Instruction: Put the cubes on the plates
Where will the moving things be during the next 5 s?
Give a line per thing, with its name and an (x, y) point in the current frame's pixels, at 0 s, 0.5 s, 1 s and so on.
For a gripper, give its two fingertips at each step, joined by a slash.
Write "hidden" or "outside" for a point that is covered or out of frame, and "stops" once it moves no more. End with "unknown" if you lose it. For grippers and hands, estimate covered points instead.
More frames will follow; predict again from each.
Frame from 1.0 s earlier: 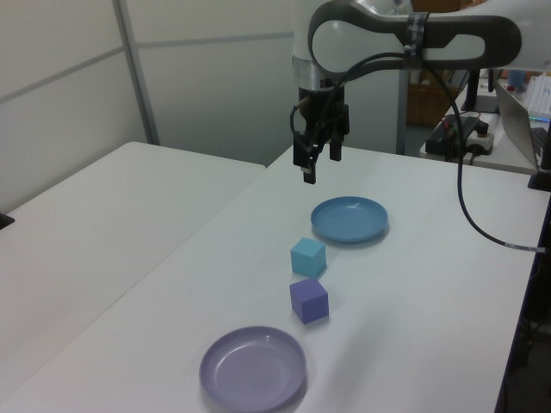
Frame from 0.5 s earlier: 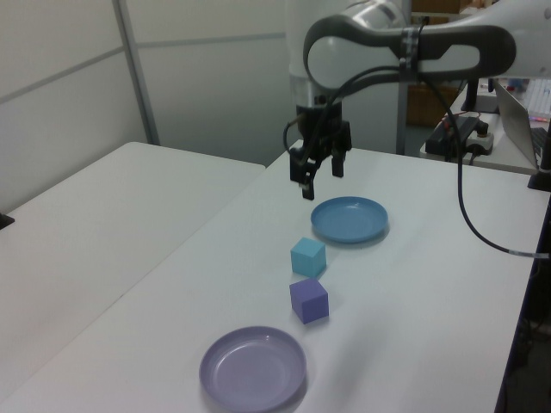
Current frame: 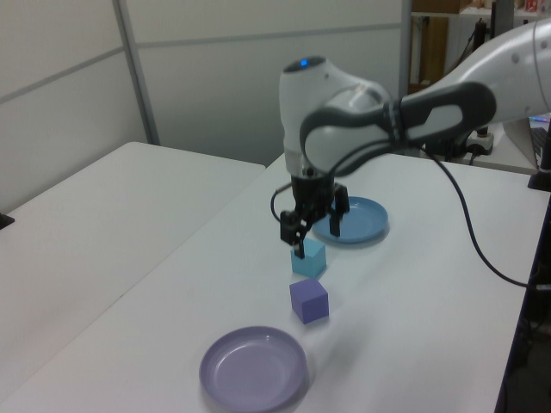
purple cube: (309, 300) (309, 300) (307, 302) (301, 275) (266, 332) (251, 353) stops
gripper: (334, 235)/(301, 255) (325, 284)/(289, 300) (320, 298)/(292, 313) (311, 272)/(292, 287) (274, 320)/(260, 343) (259, 337)/(245, 365) (261, 285)/(239, 318) (318, 225)/(295, 249) (316, 247)/(293, 269) (321, 236)/(299, 258) (317, 239)/(302, 255)

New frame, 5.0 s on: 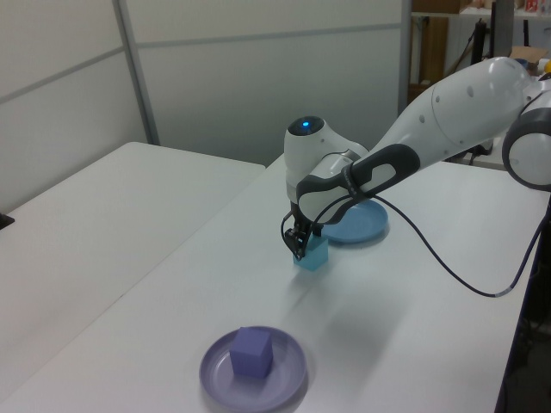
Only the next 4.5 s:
light blue cube: (311, 252) (329, 197) (353, 208) (346, 212) stops
gripper: (317, 239)/(302, 255) (335, 187)/(320, 197) (360, 197)/(346, 208) (358, 184)/(339, 202) (338, 163)/(312, 178) (331, 173)/(304, 192) (331, 189)/(305, 210) (330, 187)/(304, 208) (328, 179)/(303, 200) (328, 179)/(303, 200)

